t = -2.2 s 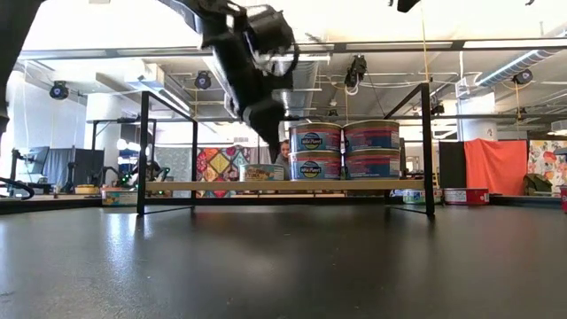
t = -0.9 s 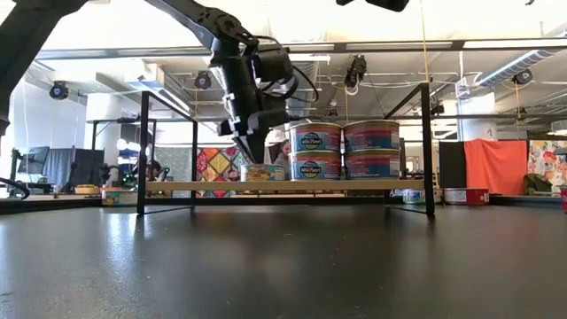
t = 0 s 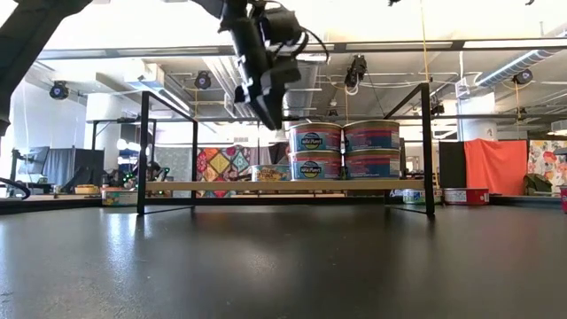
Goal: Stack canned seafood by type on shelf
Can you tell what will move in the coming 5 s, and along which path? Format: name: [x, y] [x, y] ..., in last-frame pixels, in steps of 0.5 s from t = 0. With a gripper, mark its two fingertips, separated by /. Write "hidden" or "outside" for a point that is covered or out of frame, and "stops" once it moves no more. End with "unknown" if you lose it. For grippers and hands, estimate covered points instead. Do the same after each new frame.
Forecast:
teal yellowfin tuna can: [120, 198] [120, 198] [120, 198] [120, 198] [120, 198] [120, 198] [120, 198] [120, 198] [115, 198] [103, 199] [90, 200]
left gripper: [273, 129]/[279, 128] [249, 89]/[264, 81] [187, 54]/[208, 46] [162, 70]/[182, 64] [150, 99]/[165, 94] [142, 127]/[153, 122] [134, 157]/[142, 153] [125, 181]/[133, 179] [115, 188]/[125, 188] [95, 190]/[109, 189] [75, 192]/[92, 191]

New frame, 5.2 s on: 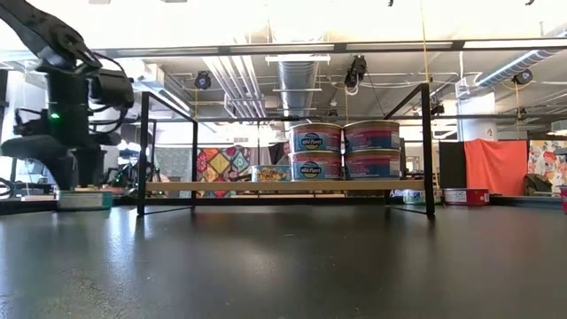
teal yellowfin tuna can: [85, 200] [87, 201] [88, 202] [61, 205] [87, 212] [193, 221] [299, 230] [299, 230] [300, 220] [300, 220] [316, 222]
left gripper: [67, 192]/[86, 191] [66, 191]/[90, 190] [65, 191]/[93, 189] [36, 191]/[70, 190] [71, 191]/[94, 191] [64, 221]/[84, 216] [58, 251]/[74, 241] [111, 280]/[129, 262] [190, 210]/[198, 203] [163, 225]/[176, 216] [198, 204]/[206, 196]
right gripper: outside outside outside outside outside outside [501, 174]/[483, 171] [461, 297]/[439, 285] [354, 93]/[338, 87] [366, 183]/[355, 179] [417, 146]/[405, 142]

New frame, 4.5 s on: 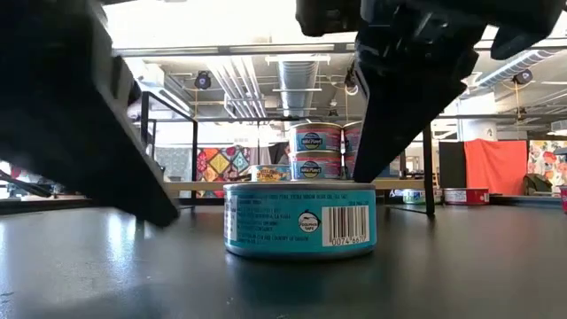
teal yellowfin tuna can: [300, 220] [316, 222] [316, 222] [316, 222] [299, 222] [284, 222] [278, 221] stops
left gripper: [163, 225]/[176, 216] [198, 204]/[206, 196] [110, 159]/[118, 154] [58, 222]/[76, 209] [40, 227]/[61, 214] [19, 244]/[42, 228] outside outside outside outside outside
right gripper: [366, 183]/[355, 179] [417, 146]/[405, 142] [463, 159]/[451, 155] [408, 217]/[399, 213] [423, 217]/[414, 212] [410, 219]/[399, 211] [343, 206]/[326, 195] [363, 162]/[350, 155] [181, 85]/[167, 71] [229, 82]/[216, 67] [200, 183]/[188, 171]

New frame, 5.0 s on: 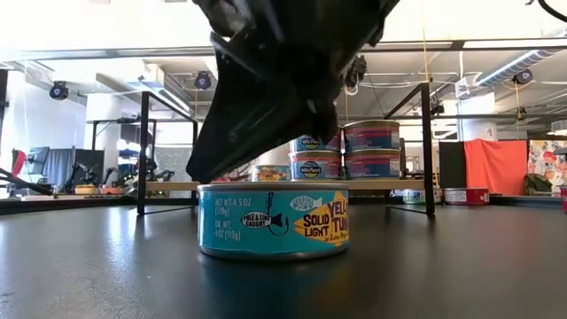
teal yellowfin tuna can: [274, 220] [274, 220] [270, 219] [284, 215] [287, 214] [287, 214] [287, 214] [287, 214] [287, 214] [277, 213] [277, 213]
left gripper: outside outside outside [46, 174]/[57, 122] [114, 179]/[136, 149] [153, 118]/[163, 83] [135, 115]/[153, 98] [107, 130]/[138, 140] [158, 184]/[171, 182] [203, 225]/[210, 217] [217, 229]/[223, 221]
right gripper: [200, 183]/[188, 171] [249, 138]/[241, 132] [202, 187]/[192, 179] [297, 133]/[290, 128] [387, 150]/[380, 145] [463, 116]/[454, 109] [433, 104]/[444, 115] [378, 101]/[413, 136] [346, 207]/[367, 193] [281, 225]/[305, 210] [268, 227]/[296, 213]

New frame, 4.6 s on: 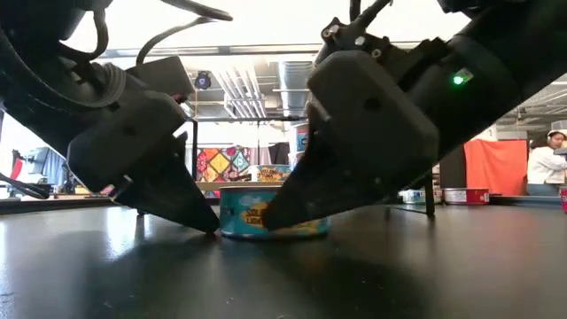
teal yellowfin tuna can: [275, 213] [278, 213] [281, 213] [283, 214] [261, 150] [238, 86] [215, 22] [241, 63] [267, 103] [274, 131] [272, 141]
left gripper: [211, 232]/[218, 224] [218, 229]/[224, 221] [225, 225]/[231, 217] [232, 222]/[237, 214] [208, 154]/[212, 147] [184, 86]/[187, 80] [159, 18]/[162, 13] [194, 45]/[200, 37] [229, 73]/[237, 60] [249, 100]/[256, 81] [254, 115]/[259, 98]
right gripper: [267, 223]/[292, 211] [268, 228]/[297, 213] [270, 232]/[301, 215] [272, 237]/[306, 217] [247, 162]/[287, 160] [222, 88]/[269, 104] [197, 14]/[251, 47] [224, 60]/[270, 78] [252, 105]/[290, 108] [259, 134]/[296, 130] [257, 144]/[294, 138]

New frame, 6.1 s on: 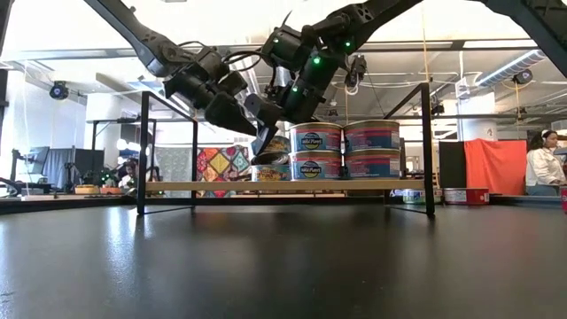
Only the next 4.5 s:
pink and blue Wild Planet can: [371, 136] [371, 136] [371, 136] [371, 136] [371, 136] [371, 136] [371, 136] [371, 136] [380, 135] [383, 135]
pink and blue Wild Planet can: [372, 164] [372, 164] [372, 164] [372, 164] [372, 164] [372, 164] [372, 164] [372, 164] [381, 164] [384, 164]
left gripper: [258, 135]/[261, 130] [268, 133]/[271, 128] [269, 134]/[273, 129] [268, 142]/[272, 138] [263, 147]/[267, 144] stops
right gripper: [256, 154]/[292, 147] [256, 154]/[292, 147] [259, 157]/[294, 149] [261, 162]/[294, 152] [257, 163]/[291, 154] [257, 164]/[292, 155] [260, 162]/[293, 154] [262, 161]/[295, 153] [268, 160]/[302, 154] [269, 146]/[299, 150]

